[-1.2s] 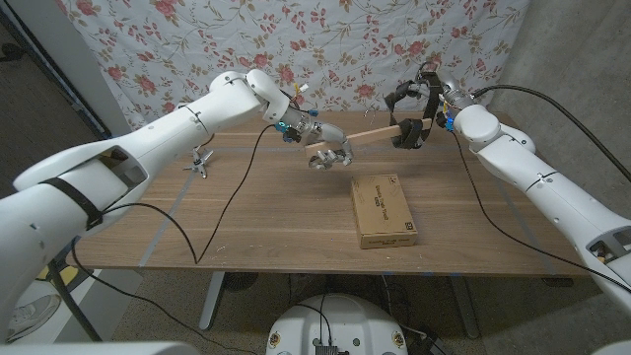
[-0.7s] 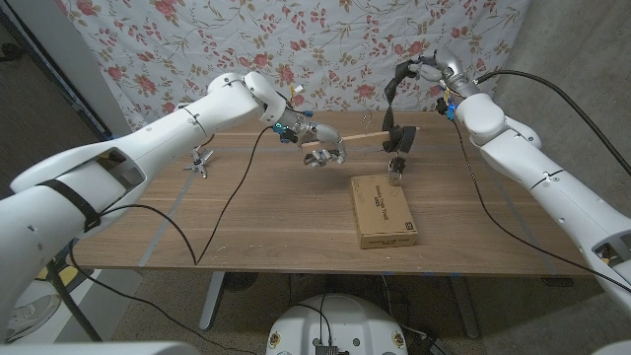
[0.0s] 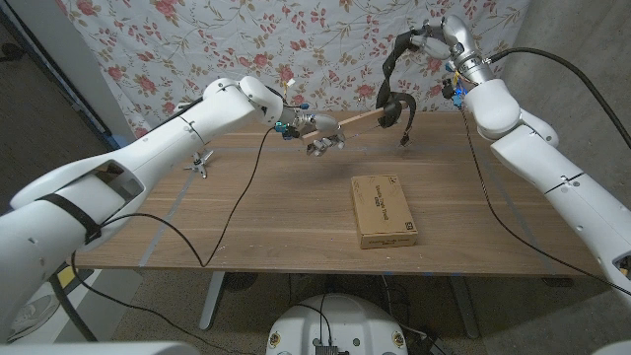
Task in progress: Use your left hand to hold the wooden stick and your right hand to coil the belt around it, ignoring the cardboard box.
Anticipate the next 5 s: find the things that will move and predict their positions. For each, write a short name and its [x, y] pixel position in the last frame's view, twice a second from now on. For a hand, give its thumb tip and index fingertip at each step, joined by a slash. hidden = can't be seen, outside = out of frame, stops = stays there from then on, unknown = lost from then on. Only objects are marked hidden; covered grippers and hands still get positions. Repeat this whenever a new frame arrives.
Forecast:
wooden hanger stick: [353, 121] [354, 107] [353, 100] [357, 96] [362, 95] [368, 92] [375, 91] [383, 94] [387, 103] [386, 114] [386, 125]
dark belt: [394, 91] [399, 78] [405, 74] [409, 87] [409, 102] [405, 110] [397, 110] [407, 114] [413, 120] [415, 128] [416, 137]
left hand: [342, 136]/[336, 145] [342, 126]/[334, 133] [345, 116]/[337, 123] [349, 113]/[341, 119] [353, 110]/[345, 116] [358, 108]/[349, 114] [363, 108]/[354, 113] [370, 112]/[359, 117] [373, 120]/[363, 125] [373, 132]/[363, 137] [373, 144]/[363, 149]
right hand: [413, 39]/[414, 33] [437, 41]/[438, 33] [460, 66]/[462, 58] [463, 107]/[465, 101] [445, 146]/[448, 141] [433, 162]/[438, 156] [428, 165]/[442, 158] [455, 159]/[456, 153] [475, 136]/[483, 128] [491, 126]/[499, 108] [507, 119]/[518, 92]

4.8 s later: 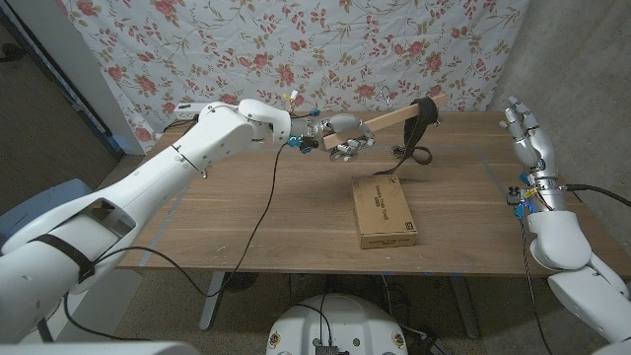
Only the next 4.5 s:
wooden hanger stick: [385, 120] [386, 132] [383, 149] [374, 165] [367, 175] [363, 182] [365, 197] [336, 170] [336, 164] [336, 161]
dark belt: [416, 134] [417, 142] [412, 158] [407, 170] [408, 173] [408, 174] [397, 168] [360, 147] [353, 148] [349, 149]
cardboard box: [384, 211] [384, 211] [384, 211] [384, 211] [384, 212] [383, 213] [376, 207] [353, 189] stops
left hand: [373, 139]/[363, 144] [375, 152]/[364, 157] [374, 167]/[364, 172] [368, 177]/[359, 183] [363, 187]/[363, 193] [360, 184]/[372, 204] [360, 167]/[362, 190] [344, 148]/[341, 160] [328, 121]/[344, 128] [319, 106]/[346, 111]
right hand: [501, 123]/[511, 98] [517, 112]/[528, 85] [522, 104]/[533, 76] [522, 101]/[534, 72] [522, 98]/[533, 70] [521, 97]/[531, 67] [520, 94]/[531, 65] [515, 92]/[527, 63] [510, 94]/[525, 64] [507, 95]/[524, 65]

